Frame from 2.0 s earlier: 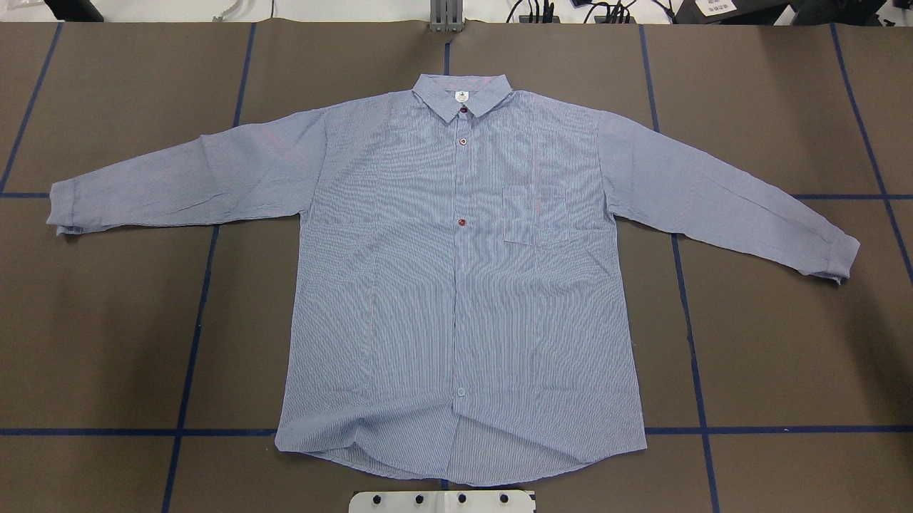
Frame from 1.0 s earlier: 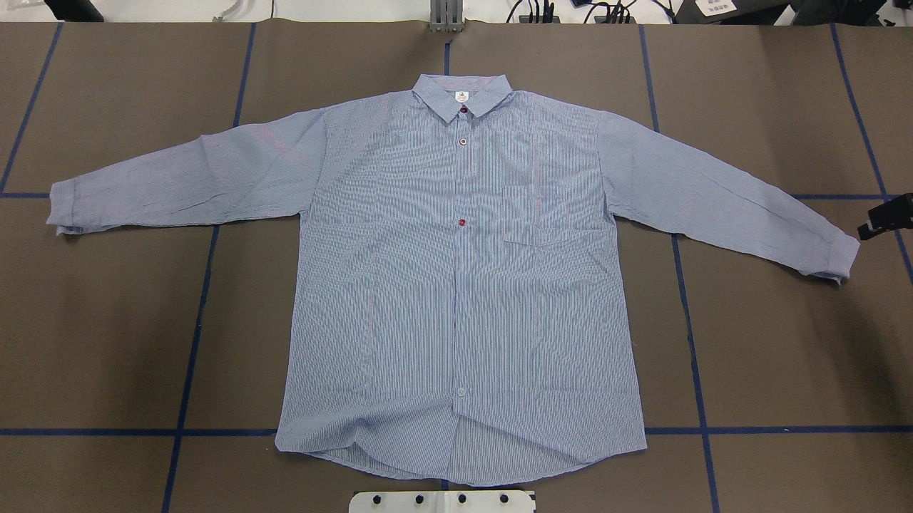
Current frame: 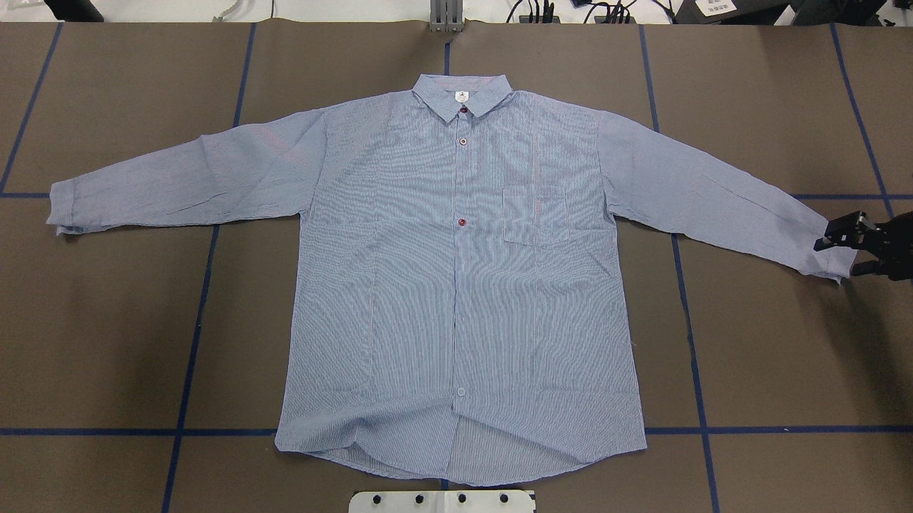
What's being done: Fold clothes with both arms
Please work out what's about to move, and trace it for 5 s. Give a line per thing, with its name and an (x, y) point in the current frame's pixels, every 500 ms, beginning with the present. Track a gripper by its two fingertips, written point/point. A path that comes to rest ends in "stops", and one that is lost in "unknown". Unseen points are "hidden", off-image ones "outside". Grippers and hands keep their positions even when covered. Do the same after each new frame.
blue striped shirt: (459, 268) (459, 268) (459, 268) (459, 268) (459, 268) (457, 268) (449, 268) (438, 268) (432, 270) stops
robot's right gripper: (816, 247)/(853, 270) (814, 252)/(849, 275) (819, 257)/(854, 281) (824, 263)/(854, 283) (832, 272)/(838, 276) (820, 261)/(821, 261) (734, 192)/(735, 192) (606, 140)/(607, 140) (502, 134)/(503, 135) (428, 139)/(429, 139) (397, 143)/(397, 144)

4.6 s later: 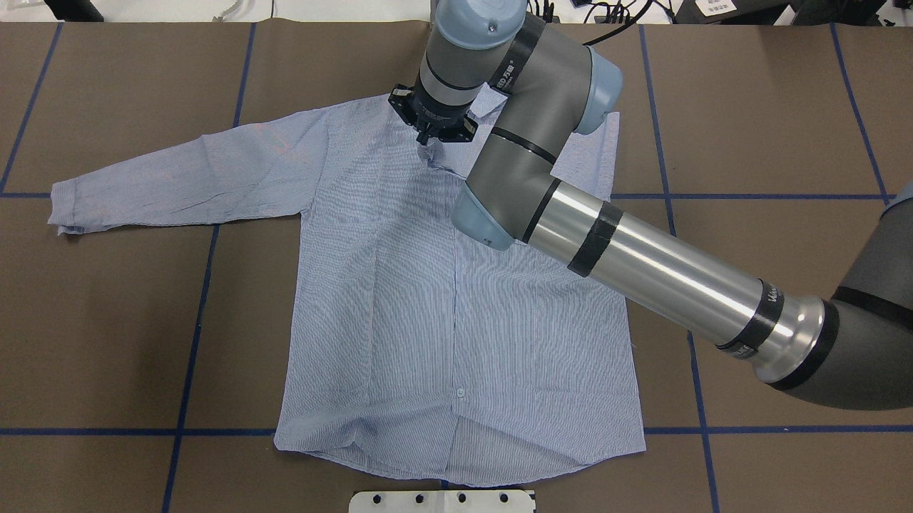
robot's left gripper: outside outside outside outside/(1, 167) outside/(23, 156) outside/(41, 175) (24, 204)/(60, 200) (34, 211)/(65, 207) (40, 214)/(69, 212) (50, 219)/(72, 218) (65, 216)/(65, 216)
robot's right gripper: (422, 139)/(423, 140) (394, 145)/(395, 145) (371, 152)/(390, 160) (345, 138)/(394, 168) (425, 143)/(472, 173) (477, 147)/(522, 178) (495, 155)/(540, 186) (502, 158)/(547, 188) stops

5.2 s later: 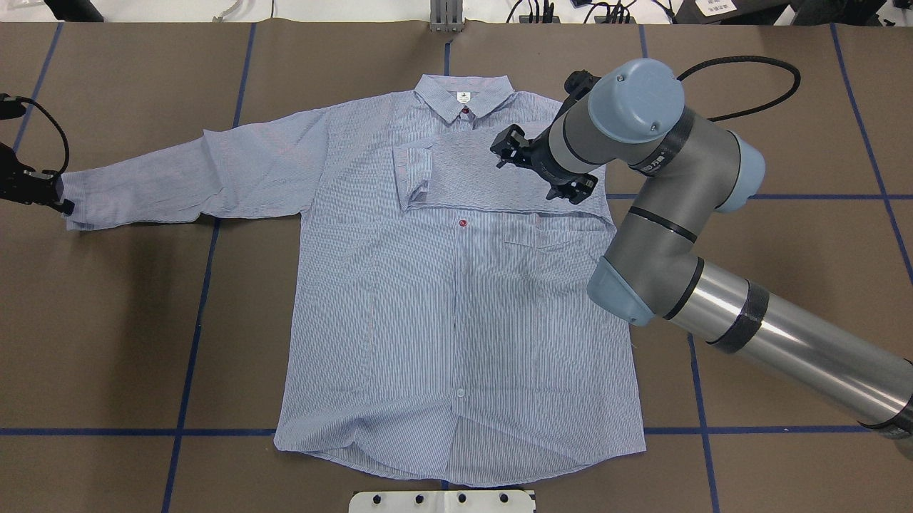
blue striped shirt: (428, 274) (435, 274) (443, 279) (452, 283) (459, 287) stops
robot's left gripper: (72, 209)/(72, 208) (134, 144)/(135, 144) (244, 101)/(245, 100) (373, 119)/(374, 118) (465, 107)/(465, 107) (506, 131)/(506, 130) (521, 161)/(523, 159) (524, 182)/(545, 156) (497, 191)/(529, 154) (405, 206)/(437, 174) (377, 193)/(408, 160)
robot's right gripper: (502, 164)/(547, 193) (534, 160)/(580, 186) (581, 150)/(629, 173) (640, 145)/(689, 168) (673, 158)/(722, 179) (675, 161)/(725, 181) (676, 162)/(726, 183) (680, 166)/(730, 187) (637, 198)/(686, 224) (571, 286)/(619, 316) (571, 378)/(614, 414)

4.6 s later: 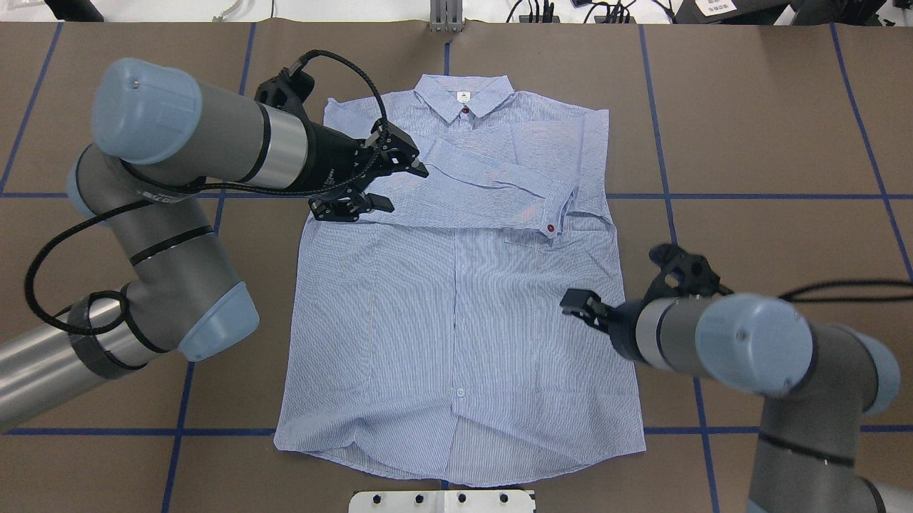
robot's left gripper: (396, 205)/(427, 173) (375, 190)/(406, 156) (370, 179)/(402, 143) (369, 179)/(401, 142) (370, 182)/(402, 146) (364, 187)/(396, 151) (363, 187)/(394, 151) (362, 187)/(394, 151) (362, 187)/(394, 151) (362, 187)/(394, 152) (328, 245)/(358, 215)
robot's right gripper: (569, 304)/(616, 335) (573, 390)/(616, 426) (613, 424)/(652, 455) (627, 424)/(664, 455) (625, 434)/(660, 462) (629, 443)/(653, 462) (634, 448)/(646, 458) (630, 444)/(651, 462) (631, 447)/(648, 461) (639, 452)/(639, 452) (633, 445)/(633, 445)

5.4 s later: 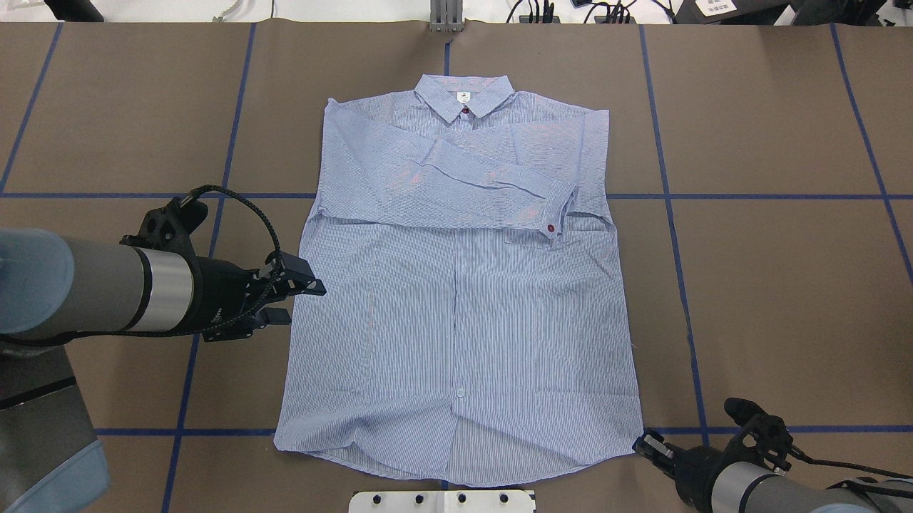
robot's left gripper: (291, 314)/(323, 287) (277, 319)/(309, 292) (272, 321)/(306, 294) (272, 323)/(306, 295) (274, 322)/(308, 294) (274, 321)/(307, 293) (275, 322)/(309, 294) (274, 322)/(308, 294) (273, 322)/(307, 293) (268, 327)/(301, 300) (256, 387)/(287, 365)
robot's right gripper: (637, 444)/(637, 444) (632, 437)/(645, 448) (626, 431)/(653, 454) (627, 433)/(653, 454) (623, 434)/(649, 456) (621, 434)/(647, 456) (625, 436)/(651, 457) (631, 442)/(639, 448) (634, 440)/(635, 441) stops

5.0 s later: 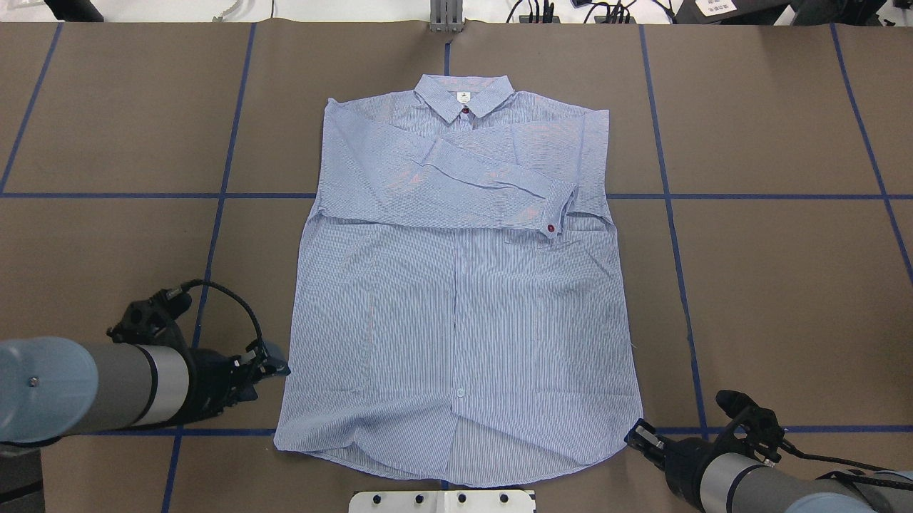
blue striped shirt: (462, 289) (462, 289) (462, 289) (462, 289) (462, 289) (462, 289) (462, 289) (463, 287) (469, 259) (466, 221) (462, 196)
robot's left gripper: (257, 388)/(287, 366) (267, 436)/(294, 416) (270, 459)/(297, 440) (275, 460)/(300, 442) (276, 454)/(297, 439) (277, 452)/(295, 440) (285, 441)/(286, 441) (291, 423)/(291, 422) (296, 331)/(296, 331) (314, 225)/(315, 225) (299, 149)/(299, 148)
robot's right gripper: (629, 436)/(630, 437) (629, 437)/(629, 437) (628, 437)/(629, 437) (628, 437)/(629, 437) (629, 436)/(630, 437) (629, 436)/(630, 437) (630, 436)/(630, 437) (630, 428)/(631, 429) (642, 379)/(643, 380) (620, 279)/(620, 280) (621, 182)/(622, 182)

